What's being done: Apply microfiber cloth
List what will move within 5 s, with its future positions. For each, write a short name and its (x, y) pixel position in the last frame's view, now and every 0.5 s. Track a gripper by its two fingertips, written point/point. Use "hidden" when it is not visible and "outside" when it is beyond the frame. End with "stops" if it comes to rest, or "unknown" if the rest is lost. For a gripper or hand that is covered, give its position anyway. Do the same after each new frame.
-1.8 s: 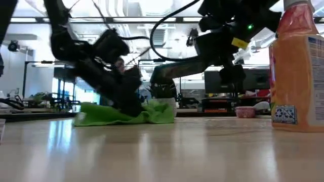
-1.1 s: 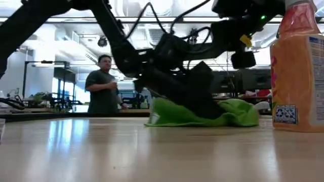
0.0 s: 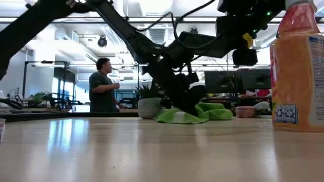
green microfiber cloth: (196, 114) (152, 114) (120, 107) (123, 80) (121, 89) (119, 98) (116, 107) (103, 101) (111, 96) (108, 103) (101, 107)
teal-edged tablet: (202, 45) (197, 65) (181, 93) (152, 98) (147, 92) (142, 86) (137, 80) (141, 93) (144, 97) (144, 99) (143, 101)
left gripper: (193, 116)/(199, 114) (148, 118)/(153, 116) (122, 93)/(127, 90) (129, 52)/(132, 49) (125, 70)/(129, 66) (121, 87)/(126, 84) (117, 105)/(123, 102) (119, 80)/(124, 78) (135, 71)/(140, 67) (141, 85)/(146, 81) (135, 92)/(140, 88)
right gripper: (219, 40)/(221, 46) (219, 57)/(222, 62) (198, 78)/(201, 82) (173, 79)/(176, 84) (169, 73)/(172, 79) (164, 68)/(168, 74) (160, 63)/(164, 68) (166, 74)/(169, 79) (169, 78)/(172, 84) stops

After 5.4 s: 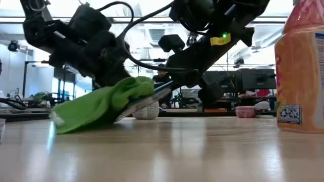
green microfiber cloth: (102, 105) (99, 108) (118, 103) (132, 107) (120, 108) (124, 102) (123, 107) (117, 104) (103, 111) (116, 111) (159, 113)
teal-edged tablet: (143, 101) (143, 100) (142, 101) (132, 99) (135, 101) (135, 101) (136, 99) (143, 101) (157, 93) (167, 69) (178, 62)
left gripper: (131, 88)/(136, 85) (126, 92)/(130, 89) (140, 86)/(145, 83) (147, 94)/(152, 92) (142, 95)/(147, 92) (152, 84)/(157, 80) (143, 91)/(148, 88) (146, 85)/(152, 82) (134, 103)/(139, 99) (148, 103)/(152, 100) (182, 106)/(188, 103)
right gripper: (169, 80)/(172, 85) (168, 80)/(171, 85) (168, 80)/(172, 86) (165, 77)/(167, 84) (165, 79)/(168, 86) (165, 78)/(168, 85) (165, 75)/(167, 82) (167, 78)/(170, 84) (176, 74)/(180, 78) (191, 59)/(193, 64) (203, 61)/(204, 67)

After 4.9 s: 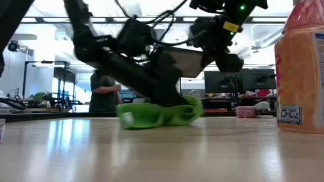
green microfiber cloth: (160, 113) (157, 114) (154, 115) (153, 115) (153, 115) (153, 115) (153, 115) (153, 115) (153, 115) (153, 115) (154, 111)
teal-edged tablet: (178, 62) (178, 61) (177, 60) (168, 51) (152, 36) (137, 21) (138, 21) (135, 25) (121, 44) (106, 64) (94, 81)
left gripper: (185, 108)/(191, 105) (172, 100)/(179, 95) (159, 91)/(167, 84) (151, 80)/(157, 73) (147, 68)/(149, 61) (142, 57)/(141, 49) (142, 54)/(140, 49) (136, 55)/(135, 52) (108, 68)/(108, 64) (81, 81)/(82, 77) (59, 91)/(61, 87)
right gripper: (203, 61)/(204, 67) (205, 64)/(205, 69) (207, 67)/(206, 72) (195, 63)/(195, 67) (174, 53)/(176, 57) (153, 43)/(156, 46) (152, 43)/(156, 46) (151, 48)/(156, 50) (147, 74)/(156, 75) (143, 100)/(157, 100) (140, 114)/(156, 114)

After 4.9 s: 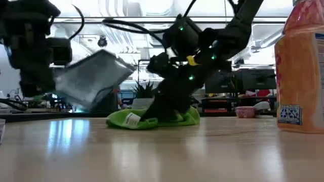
green microfiber cloth: (153, 115) (158, 98) (154, 89) (146, 96) (147, 97) (149, 96) (155, 98) (165, 100) (178, 102) (183, 109) (171, 98)
teal-edged tablet: (94, 79) (92, 86) (96, 86) (108, 95) (113, 97) (117, 94) (120, 89) (122, 91) (122, 91) (122, 90) (125, 89)
left gripper: (59, 91)/(60, 86) (61, 92)/(64, 88) (75, 86)/(77, 82) (86, 96)/(88, 92) (92, 102)/(95, 98) (99, 101)/(102, 97) (102, 98)/(104, 94) (98, 103)/(100, 99) (96, 105)/(99, 101) (97, 105)/(100, 101) (100, 102)/(102, 98)
right gripper: (140, 121)/(157, 120) (143, 86)/(152, 88) (132, 63)/(136, 67) (124, 89)/(129, 93) (125, 92)/(131, 95) (123, 87)/(129, 90) (126, 88)/(132, 92) (144, 89)/(150, 92) (171, 94)/(177, 96) (182, 110)/(189, 110) (170, 100)/(177, 101)

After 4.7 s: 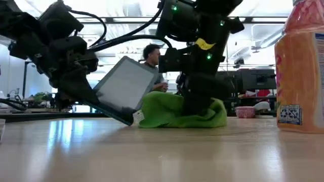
green microfiber cloth: (182, 110) (164, 91) (145, 71) (146, 53) (160, 35) (166, 29) (137, 50) (145, 52) (141, 72) (144, 77) (144, 79)
teal-edged tablet: (123, 90) (127, 87) (131, 84) (133, 81) (135, 78) (136, 77) (135, 74) (138, 72) (135, 85) (133, 93) (125, 102)
left gripper: (97, 105)/(100, 101) (101, 100)/(104, 96) (106, 96)/(108, 92) (108, 93)/(111, 89) (110, 91)/(113, 87) (112, 89)/(114, 85) (114, 86)/(116, 82) (116, 84)/(119, 80) (113, 89)/(115, 85) (108, 93)/(110, 89) (97, 96)/(100, 92)
right gripper: (182, 114)/(190, 115) (162, 90)/(169, 92) (142, 67)/(148, 70) (144, 48)/(150, 52) (161, 33)/(167, 37) (163, 25)/(169, 28) (133, 55)/(139, 59) (141, 61)/(147, 64) (134, 77)/(139, 80) (137, 80)/(142, 84) (140, 81)/(145, 83)

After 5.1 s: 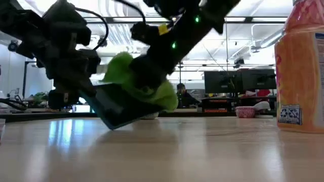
green microfiber cloth: (140, 84) (139, 100) (146, 104) (133, 103) (146, 99) (146, 98) (135, 94) (147, 98) (151, 105) (148, 102) (157, 96)
teal-edged tablet: (120, 106) (128, 110) (128, 110) (130, 110) (135, 109) (136, 108) (137, 109) (137, 109) (137, 109) stops
left gripper: (93, 97)/(97, 93) (94, 102)/(98, 98) (93, 101)/(97, 97) (99, 100)/(102, 96) (103, 99)/(107, 96) (104, 100)/(108, 96) stops
right gripper: (135, 86)/(141, 88) (133, 103)/(139, 106) (140, 108)/(146, 111) (126, 109)/(132, 113) (139, 102)/(144, 104) (136, 100)/(141, 103) (124, 95)/(129, 99) (140, 98)/(146, 102) (147, 109)/(153, 112) (140, 103)/(146, 106) (147, 93)/(153, 96)

